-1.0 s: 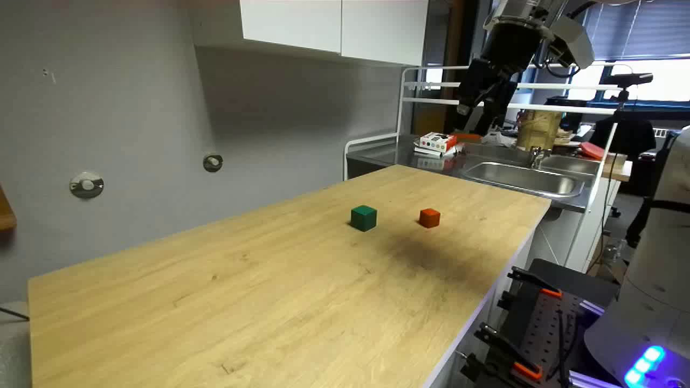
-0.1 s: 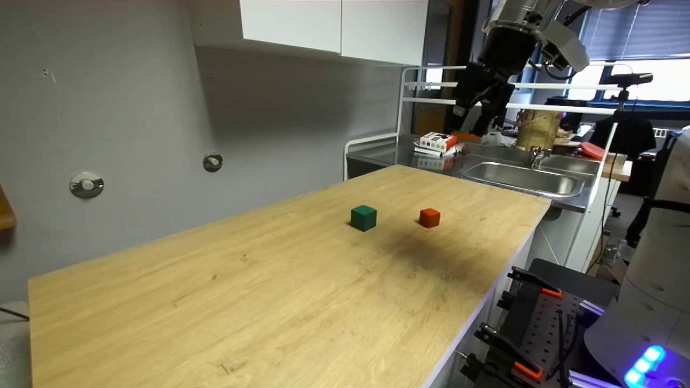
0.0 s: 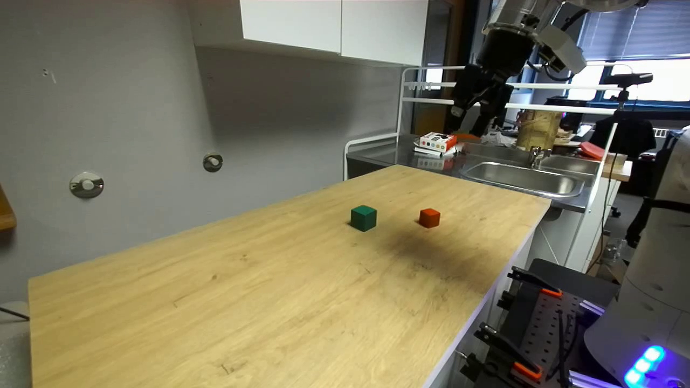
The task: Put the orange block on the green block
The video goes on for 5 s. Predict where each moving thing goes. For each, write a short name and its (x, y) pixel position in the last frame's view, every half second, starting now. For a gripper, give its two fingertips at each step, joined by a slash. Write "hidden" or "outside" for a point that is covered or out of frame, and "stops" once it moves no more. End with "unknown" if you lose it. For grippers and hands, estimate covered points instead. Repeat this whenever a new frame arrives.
orange block: (429, 218) (429, 218) (429, 218) (429, 218) (429, 218) (428, 215) (418, 207) (395, 198) (374, 192) (370, 199) (368, 205)
gripper: (475, 134)/(453, 129) (473, 150)/(447, 146) (470, 180)/(443, 178) (461, 197)/(435, 198) (450, 206)/(426, 210) (437, 217)/(426, 220) (424, 203)/(414, 206) (397, 181)/(387, 184) (379, 191)/(368, 196) (375, 202)/(365, 207) (376, 199)/(355, 210)

